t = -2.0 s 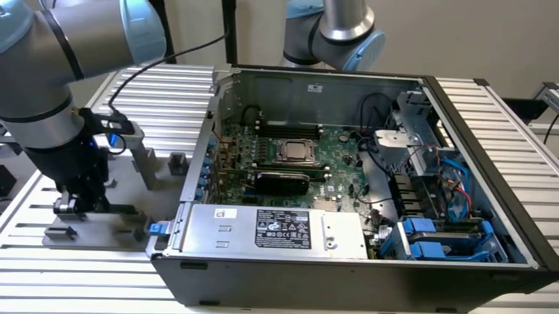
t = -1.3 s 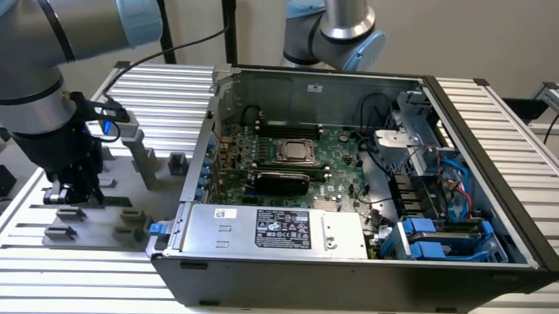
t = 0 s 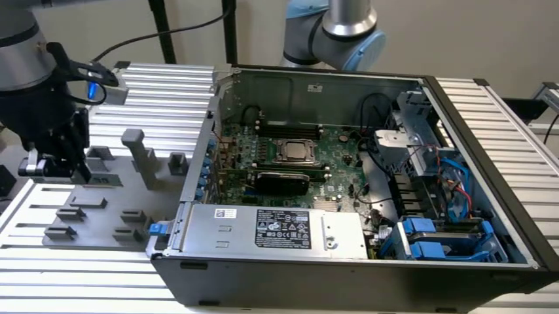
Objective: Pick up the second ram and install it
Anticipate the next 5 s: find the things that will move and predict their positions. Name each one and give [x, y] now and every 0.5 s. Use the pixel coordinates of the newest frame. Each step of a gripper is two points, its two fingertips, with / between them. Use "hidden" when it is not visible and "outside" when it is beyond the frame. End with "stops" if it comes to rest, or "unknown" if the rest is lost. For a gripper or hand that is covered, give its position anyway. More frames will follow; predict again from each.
green RAM stick: [76, 179] [78, 169] [84, 159] [93, 148] [104, 136] [116, 124] [132, 119] [150, 116] [169, 116] [189, 116] [208, 116]
gripper: [83, 179]/[82, 181] [86, 169]/[85, 171] [94, 159]/[93, 160] [105, 147]/[104, 149] [116, 135]/[115, 137] [129, 122]/[128, 124] [145, 116]/[145, 118] [164, 116]/[164, 118] [183, 116]/[183, 118] [202, 116]/[202, 118] [221, 116]/[221, 118]

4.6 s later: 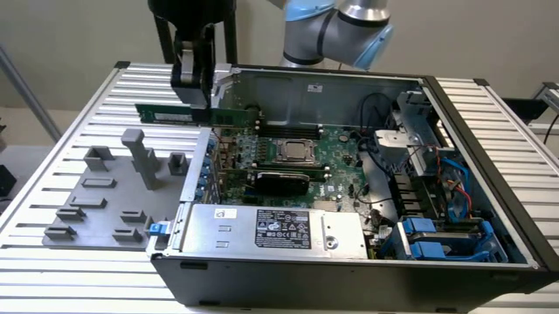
green RAM stick: [193, 116] [212, 115] [230, 115] [247, 114] [263, 113] [276, 111] [286, 109] [295, 106] [300, 101] [304, 98] [305, 98]
gripper: [206, 116]/[206, 118] [225, 116]/[224, 118] [243, 116]/[243, 118] [260, 115]/[260, 117] [274, 114]/[274, 115] [286, 112]/[286, 114] [296, 110]/[296, 111] [303, 106]/[303, 108] [308, 102]/[309, 104] [311, 98]/[311, 100] [312, 97]/[313, 98]

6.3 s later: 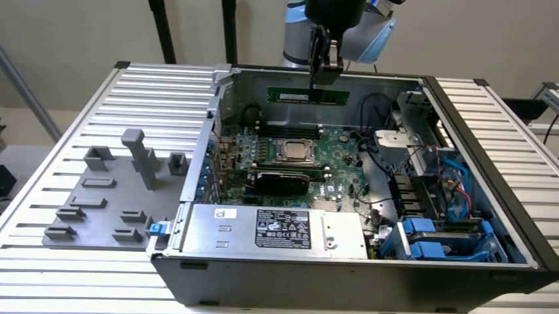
green RAM stick: [308, 97] [308, 97] [308, 97] [307, 97] [304, 98] [300, 99] [296, 103] [295, 107] [295, 111] [295, 115] [294, 119]
gripper: [313, 98]/[314, 100] [313, 98]/[314, 100] [313, 98]/[314, 100] [313, 98]/[314, 100] [312, 99]/[313, 100] [303, 101]/[304, 103] [301, 105]/[301, 106] [300, 109]/[300, 111] [300, 113]/[300, 115] [301, 117]/[301, 118] [301, 121]/[301, 123]

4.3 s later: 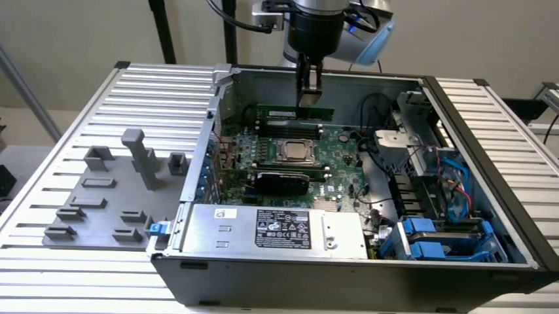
green RAM stick: [295, 113] [295, 117] [294, 121] [293, 125] [293, 129] [292, 133] [292, 137] [292, 140] [291, 143] [291, 147] [290, 151]
gripper: [301, 116]/[301, 117] [301, 120]/[301, 121] [300, 124]/[300, 125] [299, 128]/[299, 129] [299, 132]/[299, 133] [298, 135]/[298, 137] [297, 139]/[297, 140] [297, 142]/[297, 144] [296, 146]/[296, 147] [296, 149]/[296, 151] [296, 153]/[296, 154]

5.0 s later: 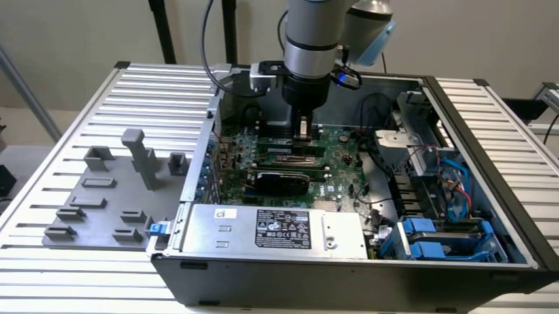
green RAM stick: [290, 151] [290, 154] [291, 157] [291, 159] stops

